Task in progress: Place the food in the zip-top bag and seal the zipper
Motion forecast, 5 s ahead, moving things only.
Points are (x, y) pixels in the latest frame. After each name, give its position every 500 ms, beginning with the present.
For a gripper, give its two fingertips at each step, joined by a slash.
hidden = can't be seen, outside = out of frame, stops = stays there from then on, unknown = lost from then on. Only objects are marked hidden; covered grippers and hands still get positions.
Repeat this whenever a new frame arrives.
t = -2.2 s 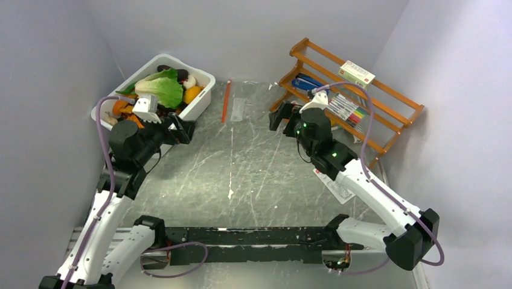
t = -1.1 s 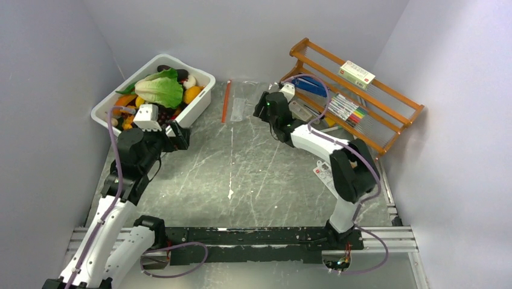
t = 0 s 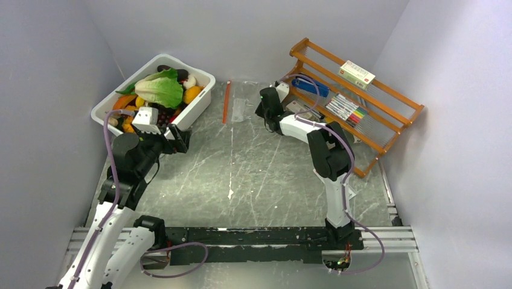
clear zip-top bag with orange zipper: (250, 102) (250, 104) (251, 120) (252, 123) (256, 123) (263, 126) (264, 133) (252, 137) (247, 136) (242, 137) (238, 140)
robot's left gripper: (165, 127)/(190, 129) (174, 127)/(197, 134) (200, 125)/(216, 139) (218, 131)/(229, 150) (224, 138)/(225, 140) (221, 144)/(222, 146) (227, 142)/(234, 160) (236, 150)/(237, 151) (242, 144)/(242, 144) (239, 139)/(240, 139) (238, 139)/(239, 139)
robot's right gripper: (259, 107)/(260, 107) (260, 102)/(260, 102) (260, 106)/(261, 106) (256, 105)/(257, 105) (262, 104)/(262, 105) (284, 92)/(284, 92) (273, 107)/(274, 107) (260, 105)/(260, 106) (257, 106)/(270, 105) (243, 162)/(254, 145) (247, 169)/(253, 158)

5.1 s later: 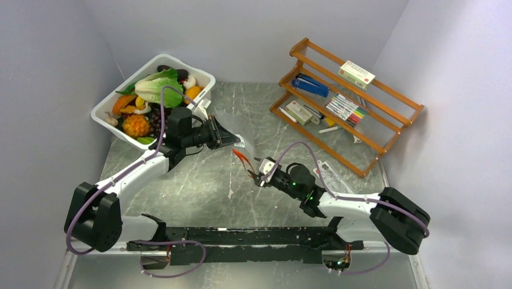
clear zip-top bag with orange zipper: (237, 141) (237, 137) (238, 133) (235, 128) (231, 124) (235, 127) (232, 128) (228, 120) (225, 125) (226, 129) (233, 131)
robot's left gripper: (238, 139)/(239, 139) (237, 140)/(238, 139) (223, 130)/(238, 126) (207, 119)/(225, 121) (214, 129)/(229, 130) (220, 131)/(233, 132) (227, 133)/(231, 134) (208, 120)/(209, 120) (211, 123)/(213, 123) stops
robot's right gripper: (248, 169)/(253, 158) (250, 161)/(253, 157) (250, 139)/(251, 139) (243, 125)/(244, 125) (241, 129)/(242, 129) (237, 126)/(238, 126) (233, 130)/(234, 130) (252, 127)/(253, 127) (241, 131)/(246, 131) (228, 128)/(242, 128) (242, 121)/(243, 121)

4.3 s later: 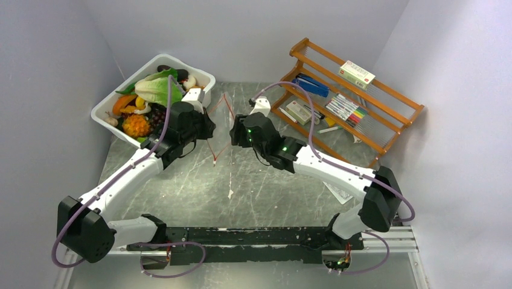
clear zip-top bag with orange zipper: (223, 128) (230, 130) (237, 132) (243, 134) (244, 135) (245, 138) (242, 137) (238, 136) (246, 133) (253, 131) (255, 137)
robot's left gripper: (213, 125)/(215, 125) (216, 122)/(218, 122) (204, 121)/(206, 121) (218, 128)/(219, 128) (222, 133)/(224, 133) (223, 134)/(224, 134) (221, 133)/(222, 133) (220, 126)/(221, 126) (219, 128)/(221, 128) (223, 131)/(225, 131) (223, 130)/(232, 130)
robot's right gripper: (231, 131)/(244, 131) (226, 126)/(237, 127) (255, 109)/(256, 109) (251, 123)/(253, 122) (245, 125)/(255, 124) (239, 128)/(250, 127) (232, 127)/(243, 125) (222, 127)/(234, 125) (241, 121)/(242, 121) (258, 113)/(259, 113) (254, 128)/(255, 127)

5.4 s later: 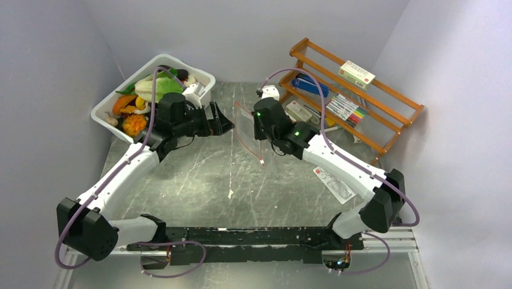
clear zip-top bag with orange zipper: (256, 137) (254, 133) (251, 134) (250, 136) (249, 137) (248, 137) (248, 137) (247, 134) (246, 131) (244, 129) (242, 126)
green lettuce head: (161, 89) (161, 89) (161, 89) (161, 90) (161, 91) (163, 93) (164, 94) (167, 96) (178, 102) (197, 113) (214, 130)
robot's left gripper: (215, 125)/(233, 125) (169, 108)/(188, 96) (132, 100)/(141, 78) (137, 93)/(142, 71) (137, 102)/(140, 79) (148, 100)/(150, 77) (153, 101)/(155, 88) (153, 98)/(158, 89) (163, 93)/(170, 86) (186, 99)/(188, 95) (219, 124)/(220, 121)
robot's right gripper: (256, 126)/(257, 126) (257, 125)/(258, 125) (252, 128)/(253, 127) (251, 129)/(252, 128) (249, 130)/(250, 130) (248, 129)/(249, 129) (247, 128)/(248, 128) (247, 127)/(248, 127) (245, 125)/(246, 124) (243, 121)/(244, 121) (242, 112)/(243, 111)

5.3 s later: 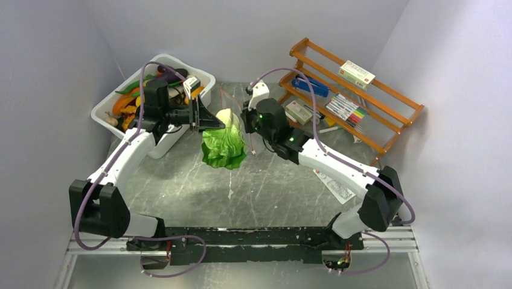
clear zip-top bag with orange zipper: (241, 123) (241, 122) (243, 125) (240, 126) (244, 124) (250, 120) (247, 115) (247, 127) (253, 141) (256, 142) (256, 137)
green lettuce head: (224, 141) (225, 150) (225, 152) (226, 150) (226, 149) (226, 148) (226, 147) (226, 150) (231, 155) (235, 157) (236, 156)
robot's left gripper: (224, 129)/(225, 126) (225, 139)/(228, 135) (227, 139)/(229, 137) (229, 136)/(230, 135) (228, 138)/(231, 135) (221, 133)/(228, 129) (219, 133)/(225, 129) (216, 142)/(224, 136) (215, 139)/(223, 134) (208, 130)/(218, 125) (206, 158)/(214, 152)
robot's right gripper: (242, 114)/(243, 114) (242, 117)/(243, 117) (244, 119)/(245, 118) (242, 118)/(242, 118) (237, 132)/(238, 131) (225, 143)/(225, 142) (224, 135)/(224, 134) (227, 138)/(227, 138) (232, 141)/(233, 141) (237, 136)/(237, 136) (237, 137)/(237, 137)

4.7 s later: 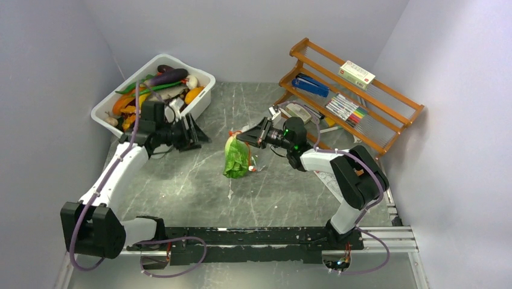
clear zip-top bag with orange zipper: (257, 141) (255, 134) (254, 122) (251, 123) (248, 124) (246, 126) (244, 130) (238, 136) (234, 143) (240, 137) (238, 140)
green lettuce head: (236, 156) (237, 156) (237, 146) (234, 147) (232, 148) (231, 149) (230, 150) (229, 150) (233, 148) stops
robot's left gripper: (202, 146)/(212, 141) (208, 151)/(212, 149) (209, 156)/(213, 154) (213, 148)/(218, 147) (222, 142)/(226, 143) (223, 142)/(227, 144) (225, 138)/(228, 139) (229, 139)/(229, 139) (219, 139)/(220, 138) (219, 131)/(220, 131) (220, 127)/(221, 127)
robot's right gripper: (237, 136)/(237, 136) (236, 136)/(236, 137) (238, 125)/(238, 125) (236, 122)/(236, 123) (230, 126)/(230, 126) (227, 130)/(227, 131) (226, 138)/(226, 139) (228, 140)/(229, 140) (232, 136)/(232, 136) (235, 122)/(236, 123) (241, 136)/(241, 136)

